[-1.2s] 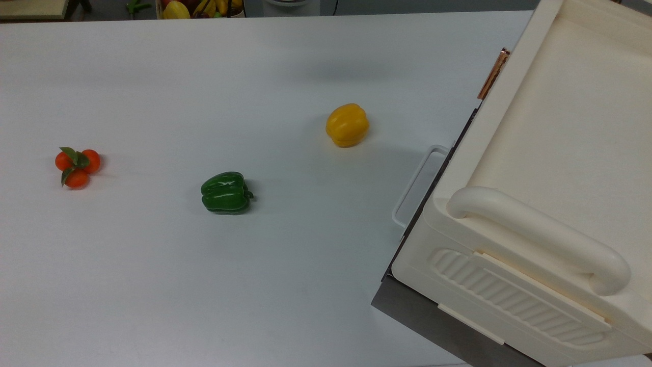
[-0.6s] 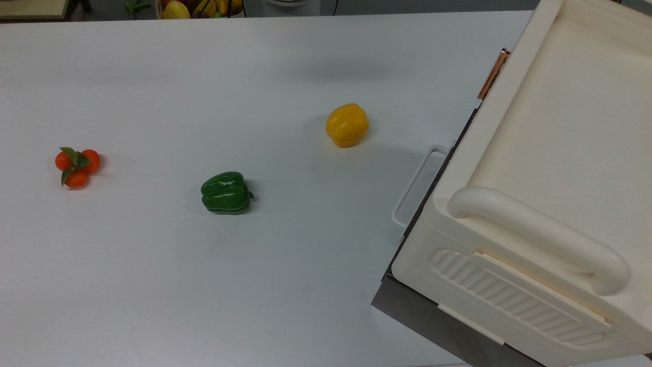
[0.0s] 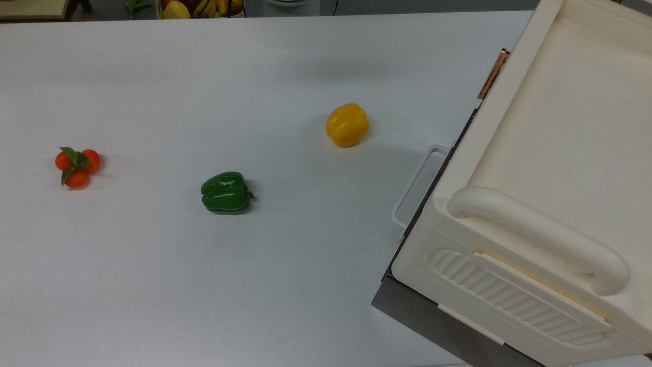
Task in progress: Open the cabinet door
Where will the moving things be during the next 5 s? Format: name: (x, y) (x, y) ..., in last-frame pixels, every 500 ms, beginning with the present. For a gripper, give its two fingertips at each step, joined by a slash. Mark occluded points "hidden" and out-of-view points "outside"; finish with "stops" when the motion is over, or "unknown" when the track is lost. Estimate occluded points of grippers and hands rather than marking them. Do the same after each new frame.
cream cabinet door with copper handle: (468, 135) (468, 135) (468, 135) (468, 135) (468, 135) (468, 135) (467, 134) (460, 132) (433, 128) (401, 128) (374, 136)
gripper: outside outside (332, 8)/outside (413, 35)/(431, 18) (460, 59)/(471, 48) (486, 70)/(497, 59) (495, 70)/(499, 65) (481, 65)/(486, 60) (431, 53)/(437, 47) (362, 54)/(365, 52) (273, 74)/(285, 69)

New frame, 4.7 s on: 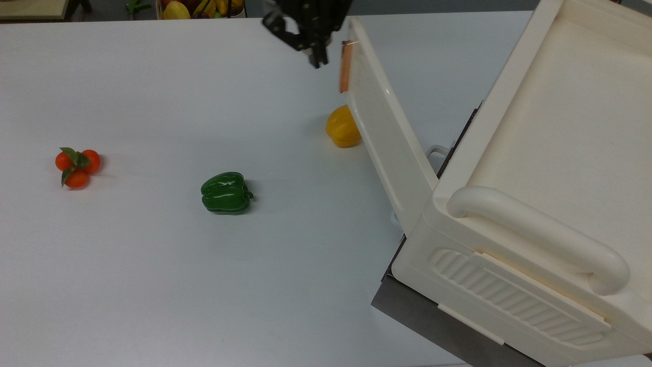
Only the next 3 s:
cream cabinet door with copper handle: (385, 131) (364, 140) (355, 147) (350, 151) (334, 164) (319, 185) (318, 187)
gripper: (315, 65)/(321, 62) (250, 71)/(276, 62) (241, 78)/(300, 57) (224, 100)/(288, 84) (183, 111)/(251, 99) (161, 104)/(226, 94) (180, 21)/(239, 7)

